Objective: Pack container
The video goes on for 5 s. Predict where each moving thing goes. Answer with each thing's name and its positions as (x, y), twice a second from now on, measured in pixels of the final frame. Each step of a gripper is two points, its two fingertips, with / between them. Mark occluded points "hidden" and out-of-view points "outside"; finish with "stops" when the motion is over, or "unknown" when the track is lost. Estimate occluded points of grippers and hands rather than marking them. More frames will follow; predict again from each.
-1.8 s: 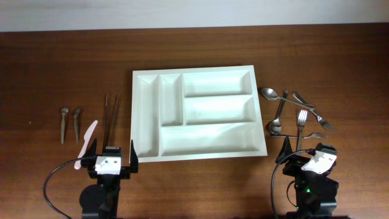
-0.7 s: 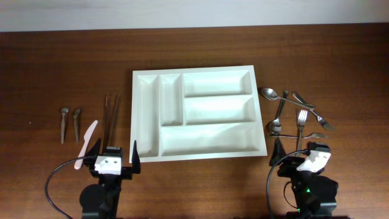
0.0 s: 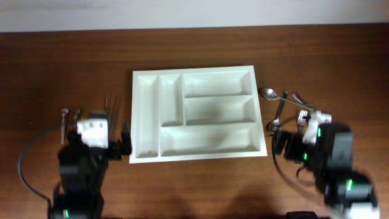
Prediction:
metal spoon: (278, 113) (278, 113) (278, 113) (278, 113) (278, 113) (278, 113) (278, 113) (278, 113) (278, 113) (278, 113) (285, 106)
metal spoon: (287, 99) (287, 99) (287, 99) (287, 99) (287, 99) (287, 99) (287, 99) (287, 99) (287, 99) (287, 99) (282, 90)
robot's left gripper: (89, 120)/(125, 121) (82, 104)/(113, 102) stops
robot's right gripper: (276, 131)/(307, 136) (278, 90)/(312, 91) (286, 93)/(313, 103) (279, 105)/(298, 116) (272, 101)/(291, 114) (276, 102)/(290, 111) (277, 110)/(289, 117) (275, 111)/(285, 115) (276, 111)/(284, 115) (279, 114)/(279, 114) (287, 108)/(287, 108)

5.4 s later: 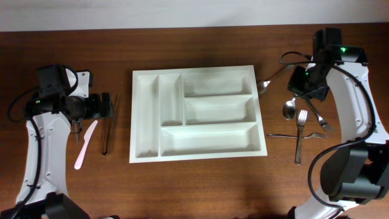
metal spoon: (295, 97) (269, 89) (229, 80) (219, 84) (215, 86) stops
metal spoon: (275, 78) (275, 77) (275, 77) (275, 77) (275, 77) (275, 77) (275, 77) (275, 77) (275, 77) (279, 81) (282, 85)
robot's right gripper: (295, 93)/(295, 93) (267, 83)/(267, 84) (226, 71)/(226, 71) (216, 86)/(216, 86) (202, 62)/(209, 72) (272, 65)/(279, 72) (278, 77)/(283, 84) (275, 75)/(281, 82) (269, 75)/(275, 82) (275, 81)/(278, 85) (279, 88)/(282, 91)

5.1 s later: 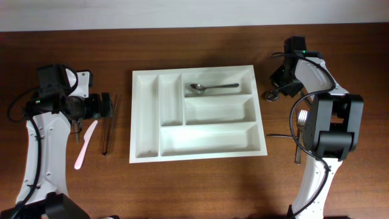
metal spoon: (283, 86) (284, 88) (284, 94) (267, 85) (241, 79) (218, 80) (218, 85) (220, 89) stops
robot's right gripper: (279, 89)/(283, 92) (282, 94)/(282, 94) (283, 102)/(283, 102) (287, 82)/(287, 82) (229, 73)/(229, 73) (212, 78)/(212, 79) (203, 69)/(206, 77) (234, 73)/(241, 78) (319, 89)/(326, 94) (337, 90)/(350, 95) (305, 126)/(317, 131)

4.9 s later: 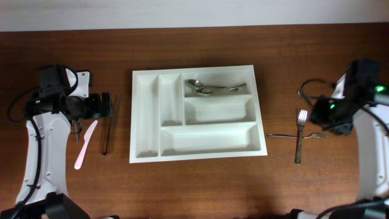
metal fork: (300, 136) (300, 136) (300, 136) (301, 136) (304, 129) (291, 116) (244, 97) (221, 92) (217, 99) (214, 102) (213, 106)
robot's right gripper: (310, 119)/(321, 125) (302, 135)/(316, 141) (299, 143)/(307, 146) (296, 146)/(299, 147) (298, 147)/(298, 147) (291, 123)/(291, 124) (229, 98)/(230, 98) (212, 100)/(213, 100) (206, 100)/(206, 100) (200, 103)/(200, 104) (201, 104)/(201, 105)

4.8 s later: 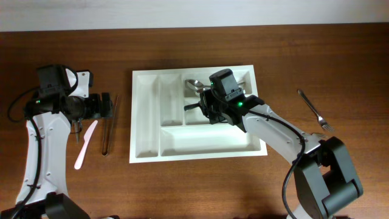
metal fork: (211, 103) (215, 111) (217, 116) stops
slim metal fork: (298, 136) (298, 136) (298, 136) (298, 136) (298, 136) (298, 136) (298, 136) (301, 132) (307, 123) (293, 112) (249, 107)
robot's right gripper: (201, 104)/(201, 104) (204, 112)/(205, 113) (192, 77)/(196, 92) (254, 105)/(258, 110) (306, 131)/(310, 139) (322, 135)/(328, 146) (317, 136)/(321, 149) (314, 139)/(315, 142) (315, 141)/(315, 141) (324, 108)/(324, 108) (256, 98)/(256, 98)

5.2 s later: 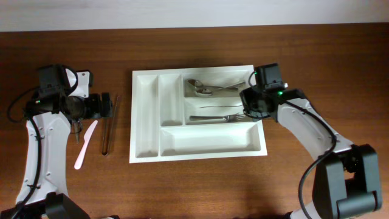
slim metal fork: (229, 106) (220, 108) (217, 110) stops
metal fork: (315, 111) hidden hidden (315, 111) (315, 111) (314, 111) (312, 112) (313, 105) (277, 86) (248, 89) (224, 98)
robot's right gripper: (243, 103)/(243, 103) (232, 100)/(235, 108) (304, 89)/(313, 100) (342, 103)/(350, 106) (319, 115)/(333, 112) (308, 117)/(320, 114) (312, 116)/(312, 116) (311, 113)/(311, 113) (272, 87)/(272, 87) (217, 89)/(218, 89) (218, 98)/(218, 98)

